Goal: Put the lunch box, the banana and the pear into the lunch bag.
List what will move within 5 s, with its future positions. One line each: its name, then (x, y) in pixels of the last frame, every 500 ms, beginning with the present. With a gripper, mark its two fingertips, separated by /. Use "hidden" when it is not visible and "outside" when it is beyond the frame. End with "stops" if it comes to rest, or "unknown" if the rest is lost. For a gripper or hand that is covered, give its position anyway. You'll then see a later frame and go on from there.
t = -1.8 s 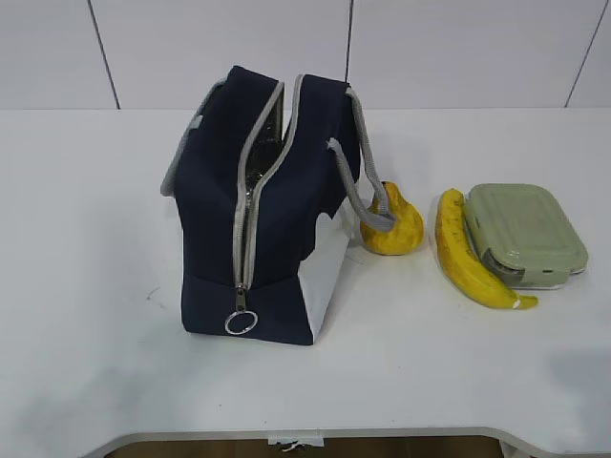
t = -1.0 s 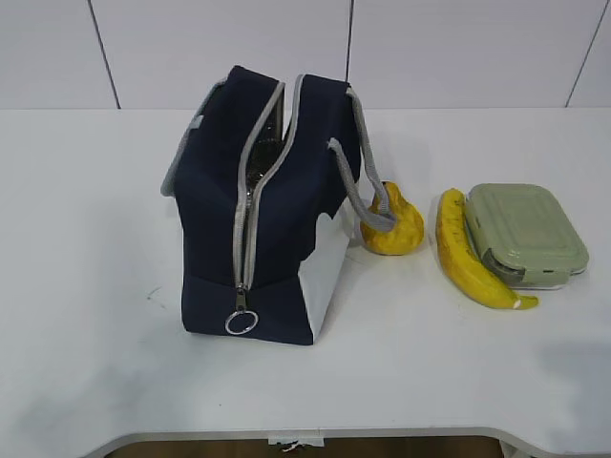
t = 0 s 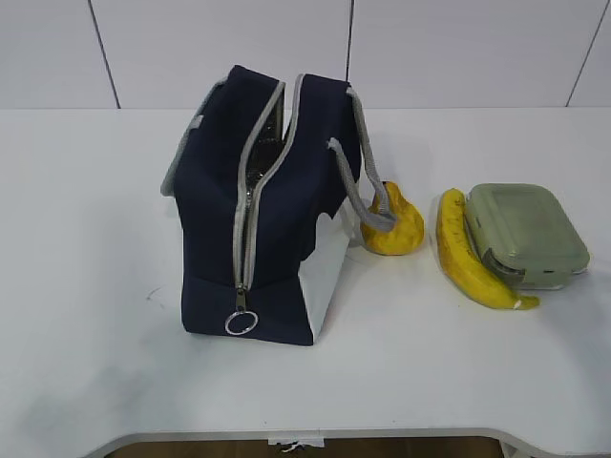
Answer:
robot's right gripper: outside outside outside (603, 213)/outside (594, 194)/outside (563, 216)/(581, 243) (545, 216)/(564, 241) (539, 217)/(557, 242) stops

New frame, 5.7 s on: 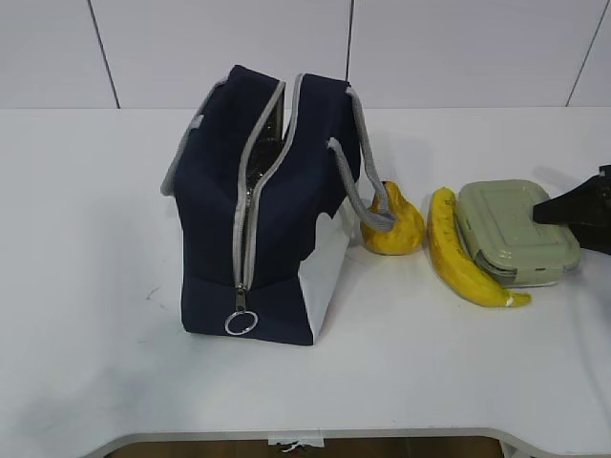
lunch box with green lid: (516, 233) (529, 210) (542, 187) (501, 133) (428, 52) (374, 37) (337, 26) (294, 44) (291, 113) (297, 145) (288, 156)
robot's left gripper: outside outside outside outside (12, 201)/(34, 198) (120, 124)/(149, 114) (207, 156)/(223, 153) (213, 154)/(213, 154) (210, 156)/(210, 156) (208, 140)/(208, 140) (211, 140)/(211, 140)
robot's right gripper: (541, 218)/(553, 236) (548, 202)/(561, 225) (565, 171)/(580, 197) (523, 113)/(536, 141) (450, 24)/(464, 54) (396, 5)/(412, 39) outside/(377, 27) (327, 8)/(346, 43) (306, 87)/(325, 113) (319, 121)/(340, 142) (306, 136)/(328, 157)

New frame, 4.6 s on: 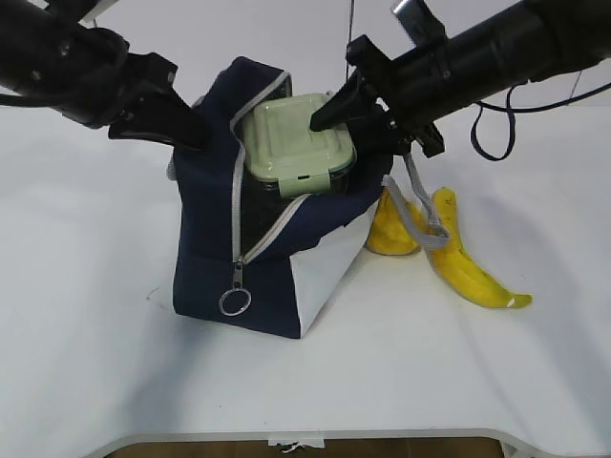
navy and white lunch bag: (274, 201) (274, 203) (268, 210) (265, 217) stops
lunch box with green lid: (298, 148) (283, 163) (261, 191) (255, 209) (254, 215) stops
yellow banana: (462, 258) (462, 258) (464, 258) (471, 259) (473, 259) (473, 259) (473, 259) (473, 259) (473, 260) (475, 264) (476, 268)
robot's left gripper: (210, 138)/(210, 138) (212, 143)/(212, 143) (211, 146)/(211, 146) (217, 183)/(217, 183) (216, 184)/(216, 184) (216, 181)/(216, 181) (210, 188)/(210, 188) stops
robot's right gripper: (318, 128)/(340, 148) (298, 137)/(320, 157) (276, 177)/(298, 195) (275, 189)/(300, 209) (263, 164)/(302, 189) (327, 146)/(373, 152) (369, 136)/(418, 135) (444, 207)/(498, 196) (463, 244)/(517, 233) (450, 270)/(500, 260) (454, 272)/(481, 267)

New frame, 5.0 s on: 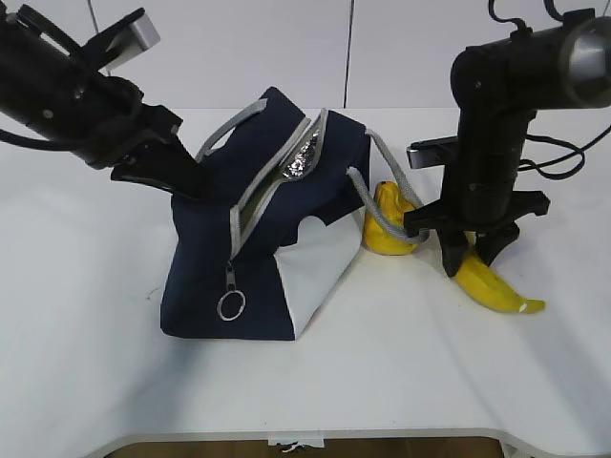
yellow banana: (476, 268) (482, 220) (453, 163) (369, 94) (319, 104) (284, 149) (273, 160) (268, 164) (264, 169) (262, 173) (262, 175)
robot's left gripper: (209, 190)/(209, 190) (209, 191)/(209, 191) (209, 191)/(209, 191) (223, 172)/(223, 172) (232, 155)/(232, 155) (232, 148)/(232, 148) (236, 137)/(236, 137) (231, 146)/(231, 146) (222, 161)/(222, 161) (221, 163)/(221, 163) (221, 166)/(221, 166)
robot's right gripper: (456, 272)/(482, 267) (457, 230)/(482, 225) (443, 153)/(470, 150) (351, 88)/(376, 100) (287, 97)/(308, 114) (256, 129)/(275, 145) (256, 148)/(291, 173) (293, 140)/(337, 155) (407, 113)/(458, 105) (428, 139)/(481, 129) (431, 215)/(483, 205)

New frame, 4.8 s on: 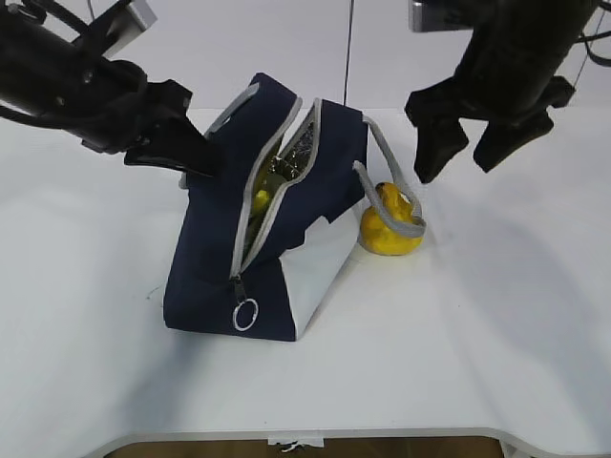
yellow pear: (391, 221) (391, 221) (392, 221) (392, 221) (395, 222) (395, 221) (395, 221) (399, 221) (409, 232) (435, 246) (453, 207)
robot's right gripper: (423, 173)/(475, 164) (430, 277)/(483, 269) (387, 281)/(437, 281) (370, 241)/(416, 243) (375, 204)/(420, 200) (377, 187)/(421, 181) (376, 201)/(419, 194) (390, 202)/(411, 198) (398, 210)/(418, 206) (423, 232)/(444, 227) (451, 216)/(474, 210)

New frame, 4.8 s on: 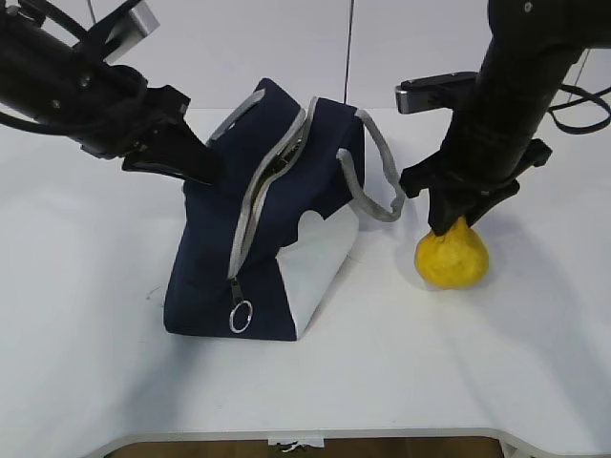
navy and white lunch bag: (264, 213) (264, 213) (268, 209) (271, 207) (273, 206) (273, 206) (272, 206) (278, 203) (295, 196) (311, 188) (315, 186)
yellow pear: (452, 254) (456, 156) (345, 83) (295, 123) (301, 167) (305, 174) (303, 173) (308, 173) (322, 174) (336, 174) (340, 175)
robot's left gripper: (221, 175)/(221, 175) (221, 176)/(221, 176) (237, 156)/(237, 156) (243, 140)/(243, 140) (244, 139)/(244, 139) (242, 142)/(242, 142) (240, 143)/(240, 143) (240, 144)/(240, 144) (253, 138)/(253, 138) (292, 130)/(292, 130) (294, 124)/(294, 124)
robot's right gripper: (438, 228)/(460, 223) (456, 150)/(480, 144) (353, 14)/(377, 22) (296, 102)/(314, 110) (281, 100)/(323, 116) (348, 91)/(395, 95) (346, 132)/(390, 136) (354, 143)/(374, 144) (368, 123)/(368, 123) (385, 100)/(385, 100) (393, 96)/(393, 96)

